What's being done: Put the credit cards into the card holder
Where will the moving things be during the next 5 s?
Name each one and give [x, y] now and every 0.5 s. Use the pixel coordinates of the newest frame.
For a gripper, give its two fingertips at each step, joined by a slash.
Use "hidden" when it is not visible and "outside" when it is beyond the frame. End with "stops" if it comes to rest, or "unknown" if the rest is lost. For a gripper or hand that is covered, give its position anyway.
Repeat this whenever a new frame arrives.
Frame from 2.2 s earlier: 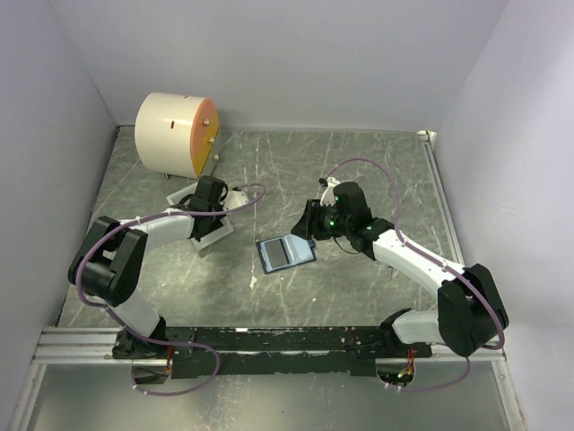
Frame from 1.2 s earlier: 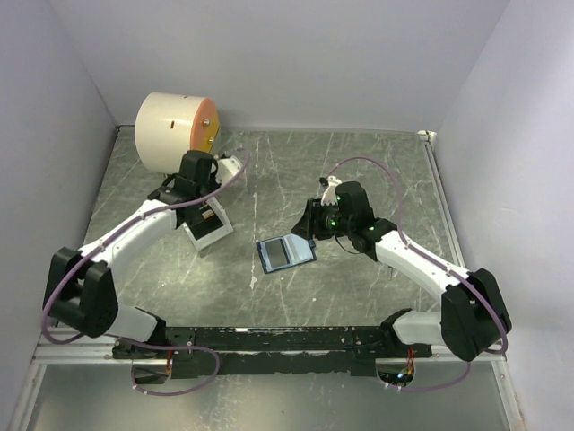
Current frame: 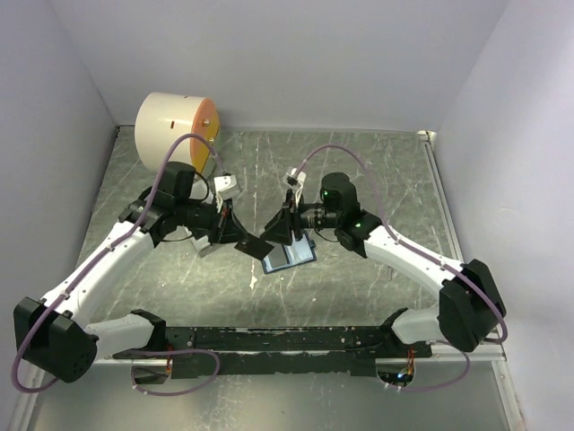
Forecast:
black credit card: [254, 247] [253, 248] [255, 241] [260, 222] [259, 215] [262, 222] [267, 236] [275, 247] stops
robot's left gripper: [250, 239]/[250, 239] [250, 240]/[250, 240] [241, 220]/[249, 231] [238, 206]/[249, 211] [250, 206]/[250, 207] [252, 212]/[252, 212] [263, 229]/[263, 229] [271, 234]/[271, 234] [272, 241]/[272, 241] [273, 243]/[273, 243] [276, 238]/[276, 238]
robot's right gripper: [260, 237]/[264, 229] [258, 246]/[259, 242] [257, 241]/[258, 240] [263, 222]/[264, 222] [262, 216]/[262, 216] [265, 225]/[272, 223] [297, 225]/[310, 223] [302, 241]/[311, 240] [302, 253]/[308, 253] [301, 261]/[305, 261] [300, 261]/[305, 261]

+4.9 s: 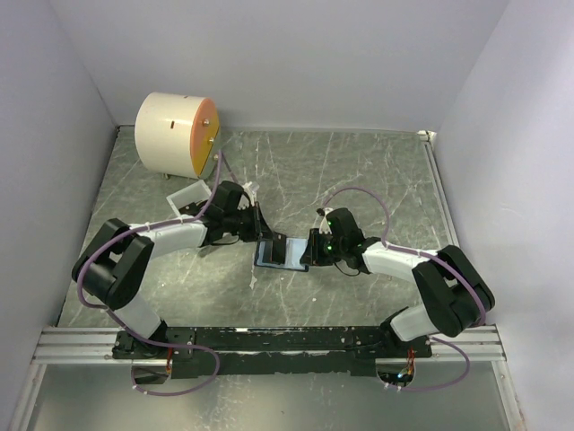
black credit card: [279, 249] [279, 251] [280, 251] [282, 251] [283, 251] [283, 251] [287, 252] [288, 252] [288, 252] [291, 252] [295, 252]
robot's left gripper: [276, 239]/[276, 239] [276, 242]/[276, 242] [278, 242]/[278, 242] [277, 242]/[277, 242] [278, 242]/[278, 242] [277, 243]/[277, 243] [283, 244]/[283, 244] [275, 234]/[284, 233] [276, 243]/[276, 243] [284, 247]/[284, 247] [286, 250]/[287, 250]

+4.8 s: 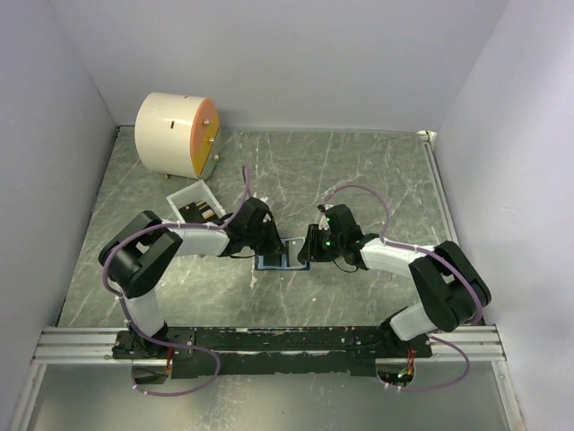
black credit card: [295, 252] [296, 252] [297, 253] [292, 257] [285, 264] [283, 267] [283, 267] [280, 267] [274, 267] [274, 265] [274, 261]
blue card holder: [283, 253] [283, 253] [283, 253] [278, 257] [271, 264] [268, 267] [268, 267] [266, 266] [261, 265] stops
robot's left gripper: [287, 252]/[287, 252] [284, 251]/[284, 251] [286, 253]/[286, 253] [287, 253]/[287, 253] [252, 264]/[266, 262] [233, 273]/[248, 269] [231, 268]/[245, 263] [228, 270]/[242, 264] [228, 273]/[242, 267] [222, 270]/[236, 263] [226, 269]/[240, 260]
robot's right gripper: [298, 256]/[305, 257] [298, 257]/[304, 257] [297, 257]/[303, 258] [293, 262]/[298, 262] [285, 272]/[291, 271] [287, 258]/[296, 251] [290, 274]/[296, 263] [295, 271]/[299, 261] [285, 268]/[287, 263] [287, 264]/[288, 263] [287, 253]/[287, 253]

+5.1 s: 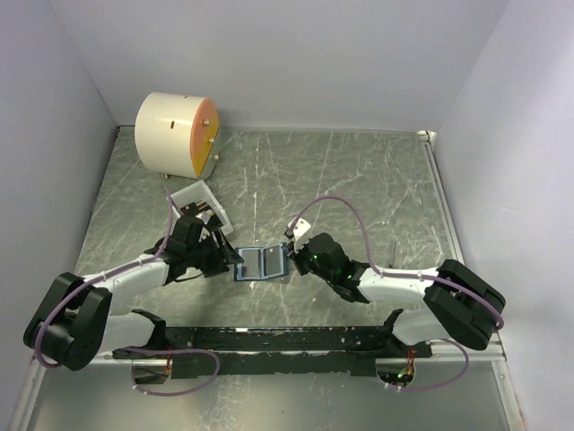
black credit card: [274, 260] [279, 260] [286, 260] [293, 261] [293, 261] [292, 262] [289, 262] [281, 263] [280, 264] hidden hidden
blue card holder: [261, 262] [266, 262] [273, 261] [279, 261] [279, 261] [278, 262] [276, 263] [269, 268] stops
robot's left gripper: [228, 268]/[242, 259] [233, 265]/[245, 256] [244, 264]/[255, 254] [263, 254]/[272, 246] [242, 250]/[256, 243] [236, 259]/[251, 253] [234, 264]/[251, 258] [230, 272]/[247, 264] [241, 268]/[254, 258] [254, 258]/[265, 249] [263, 253]/[272, 247]
robot's right gripper: [287, 252]/[288, 251] [286, 250]/[286, 249] [288, 253]/[288, 252] [290, 250]/[291, 250] [290, 250]/[300, 246] [302, 254]/[310, 251] [303, 254]/[304, 254] [293, 254]/[294, 254] [291, 255]/[293, 255] [289, 256]/[290, 256] [285, 261]/[286, 261]

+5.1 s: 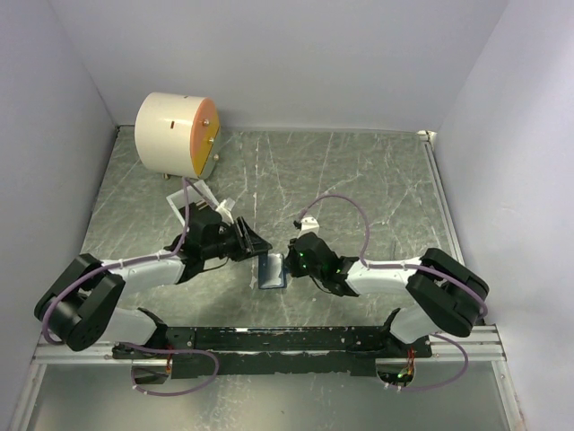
blue card holder: [273, 270] [273, 270] [277, 271] [279, 271] [279, 271] [280, 269] stops
robot's left gripper: [264, 251]/[272, 247] [268, 259]/[268, 259] [270, 265]/[274, 264] [274, 264]/[277, 263] [273, 263]/[277, 262] [270, 266]/[272, 265] [276, 267]/[278, 266] [276, 267]/[279, 266] [277, 265]/[280, 265] [277, 263]/[281, 262] [281, 258]/[284, 258]
robot's right gripper: [285, 261]/[286, 261] [286, 260]/[287, 260] [288, 258]/[289, 258] [287, 258]/[291, 257] [293, 251]/[299, 251] [296, 258]/[301, 258] [296, 259]/[299, 259] [292, 261]/[295, 261] [290, 264]/[293, 264] [295, 255]/[298, 255] [294, 260]/[297, 260]

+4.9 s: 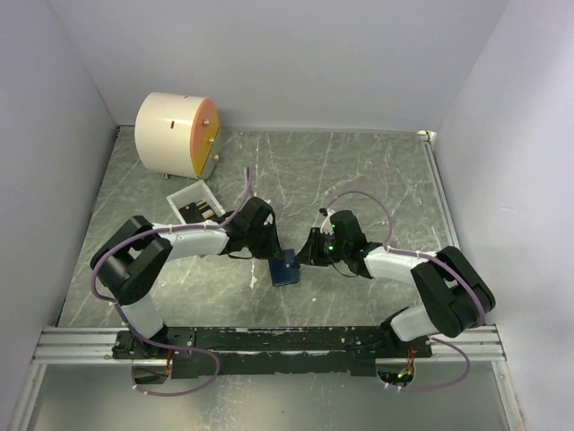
robot's right gripper: [295, 259]/[298, 260] [293, 259]/[296, 259] [292, 260]/[294, 261] [289, 259]/[291, 260] [288, 260]/[290, 260] [288, 261]/[291, 261] [290, 262]/[293, 262] [287, 263]/[290, 263] [285, 264]/[287, 264] stops

